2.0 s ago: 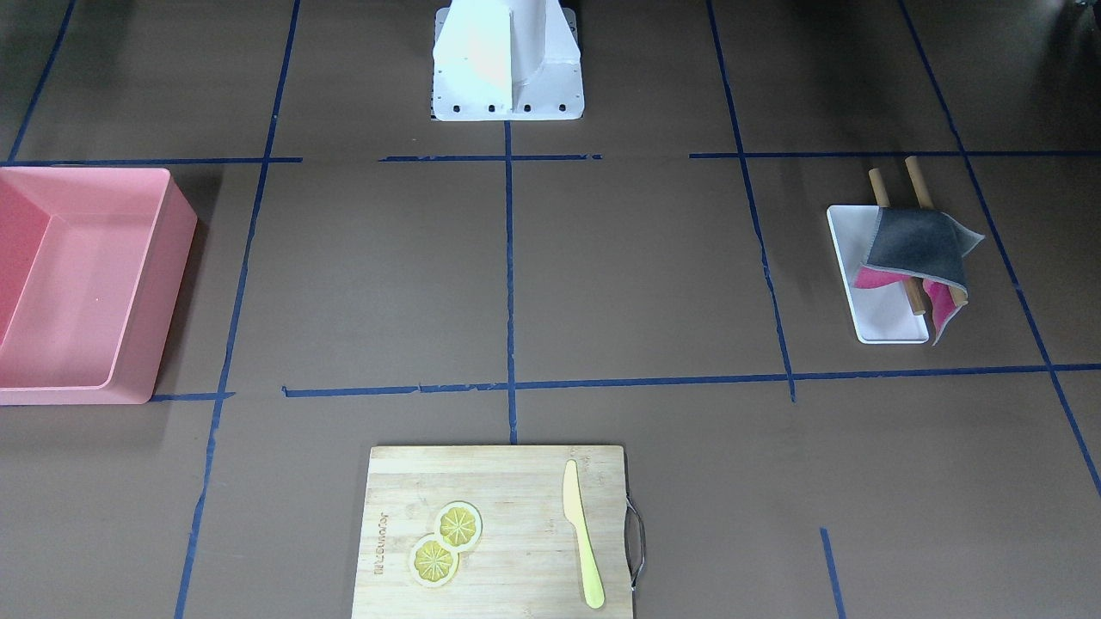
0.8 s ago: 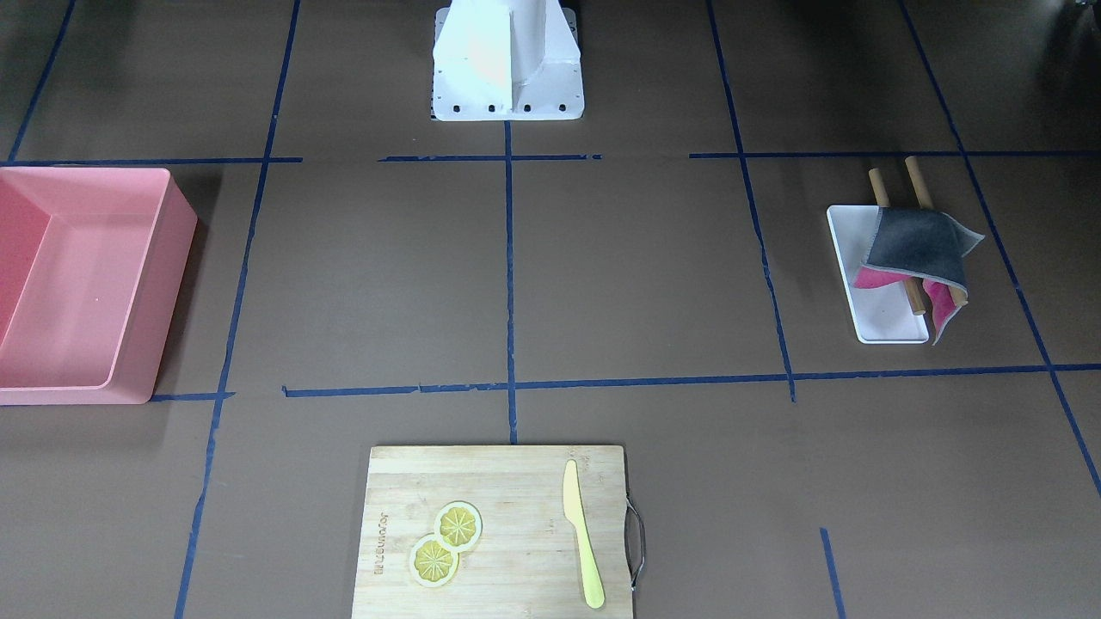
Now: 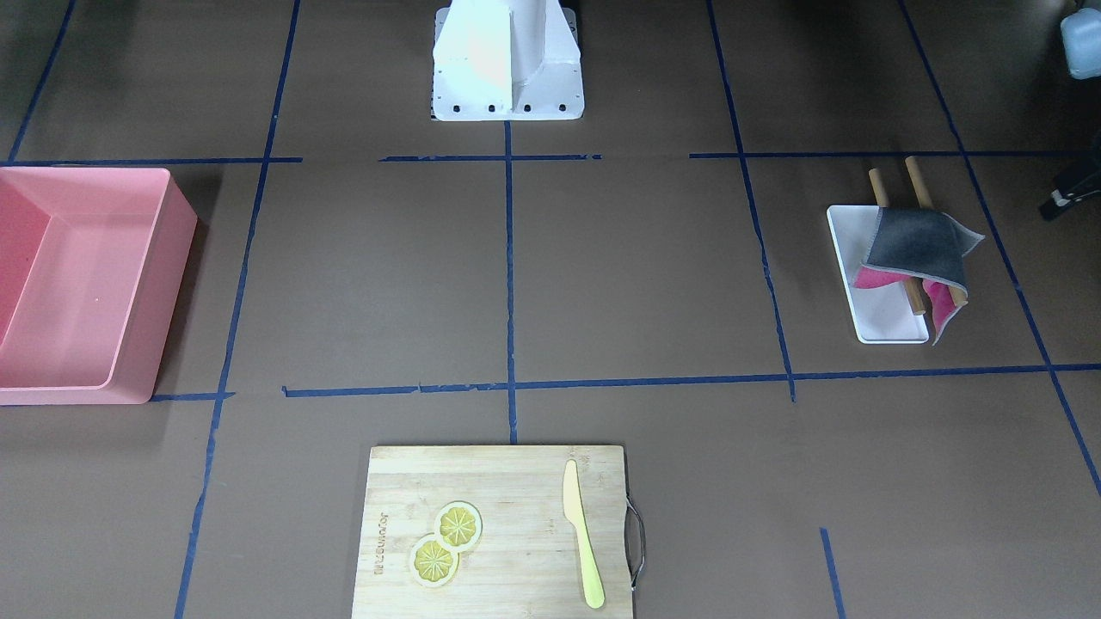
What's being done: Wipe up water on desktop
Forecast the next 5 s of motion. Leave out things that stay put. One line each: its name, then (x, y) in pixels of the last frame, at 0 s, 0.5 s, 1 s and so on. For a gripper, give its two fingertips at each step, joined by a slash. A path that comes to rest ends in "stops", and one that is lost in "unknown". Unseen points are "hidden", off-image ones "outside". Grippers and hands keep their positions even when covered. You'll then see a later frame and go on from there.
grey and pink cloth: (919, 258) (919, 258) (918, 258) (916, 259) (917, 257) (869, 253) (776, 251) (689, 245) (614, 229) (539, 213) (515, 211)
robot's left gripper: (1099, 223)/(1042, 217) (1003, 228)/(945, 227) (973, 228)/(915, 226) (944, 232)/(929, 232) (936, 230)/(934, 230) (921, 218)/(920, 218) (831, 228)/(830, 229) (675, 196)/(674, 197) (585, 158)/(584, 159) (537, 169)/(537, 170) (507, 187)/(506, 188)
robot's right gripper: outside outside outside outside outside outside outside outside (170, 251)/(109, 316) (360, 215)/(316, 278) (451, 191)/(415, 247)

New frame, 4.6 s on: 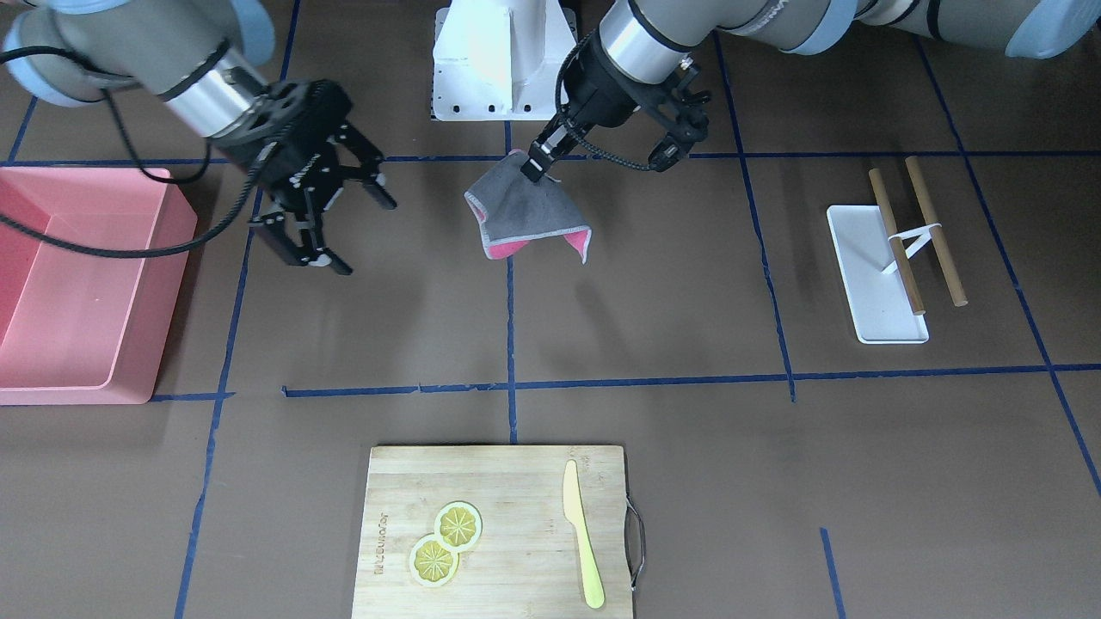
grey and pink cloth: (523, 210) (513, 211) (503, 213) (493, 215) (494, 212) (490, 213) (467, 224) (426, 239) (372, 256) (328, 268) (333, 276)
robot's left gripper: (528, 174)/(527, 175) (502, 189)/(501, 190) (490, 188)/(489, 189) (486, 181)/(484, 182) (486, 180)/(485, 181) (491, 180)/(487, 184) (551, 175)/(507, 196) (682, 202)/(629, 215) (868, 197)/(804, 195) (1082, 189)/(1010, 181) outside
robot's right gripper: (391, 210)/(349, 270) (459, 188)/(423, 243) (478, 180)/(443, 233) (476, 187)/(446, 234) (466, 213)/(461, 221) (466, 214)/(465, 214) (452, 221)/(451, 222) (408, 229)/(407, 230) (341, 228)/(339, 228) (273, 239)/(272, 239) (266, 246)/(265, 246)

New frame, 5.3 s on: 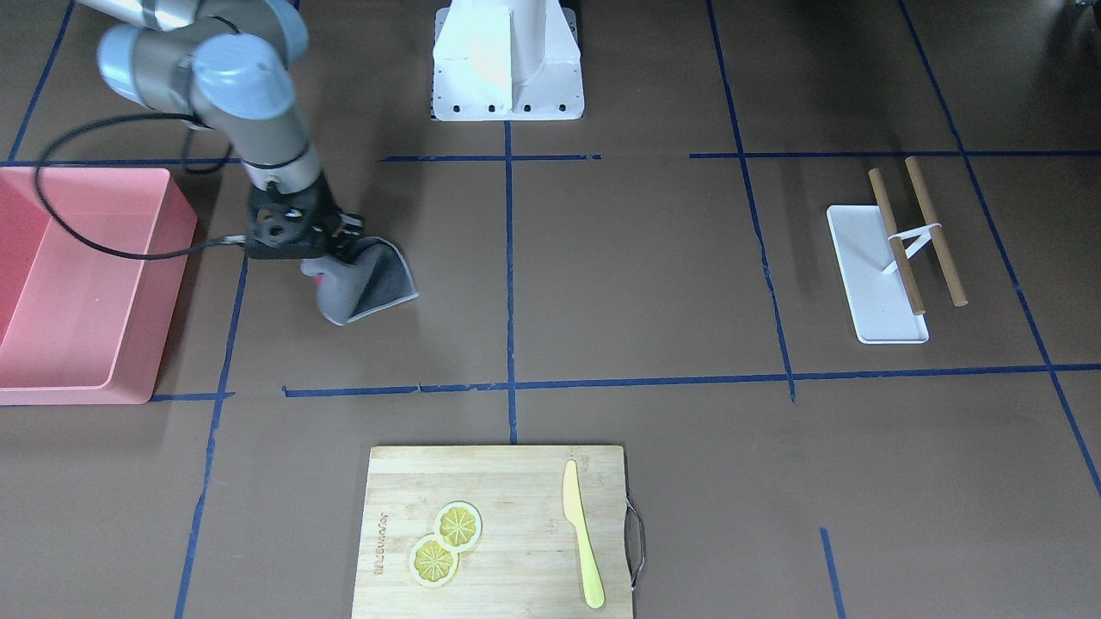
grey and pink cloth: (361, 280) (360, 283) (359, 285) (358, 287) (322, 289) (323, 286) (333, 283) (341, 280) (229, 269) (118, 258) (39, 260)
robot's right gripper: (334, 266)/(333, 266) (485, 261)/(484, 261) (469, 251)/(468, 251) (315, 254)/(313, 254) (258, 253)/(257, 253) (372, 248)/(371, 248) (446, 234)/(444, 234) (308, 229)/(307, 229) (75, 211)/(73, 211) outside outside

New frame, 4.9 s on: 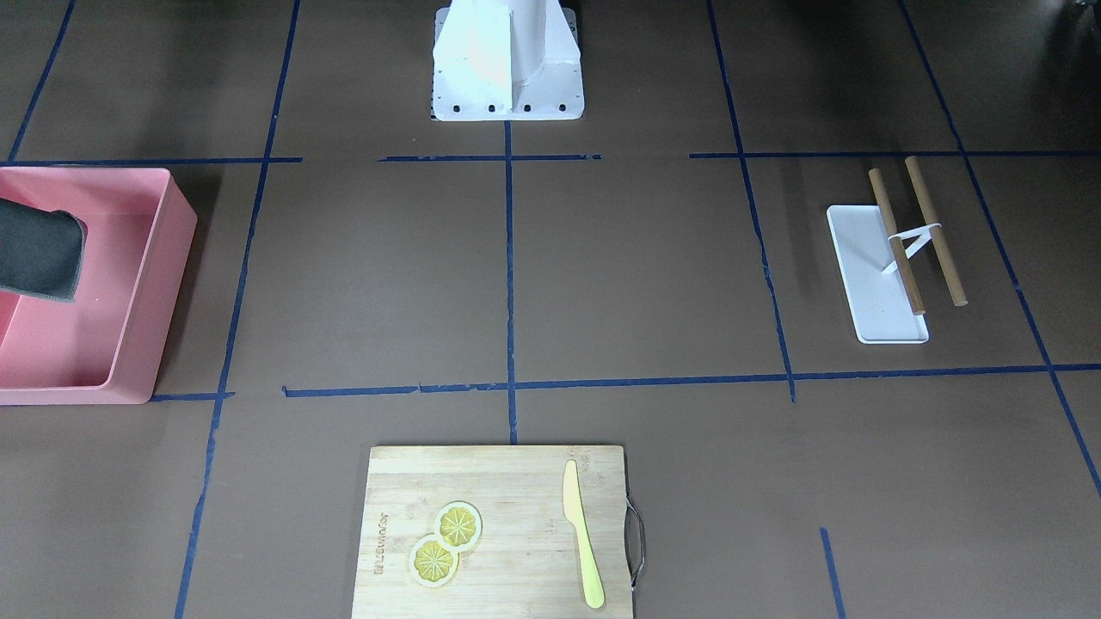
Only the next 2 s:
grey and pink cloth: (31, 249) (68, 300) (72, 307) stops

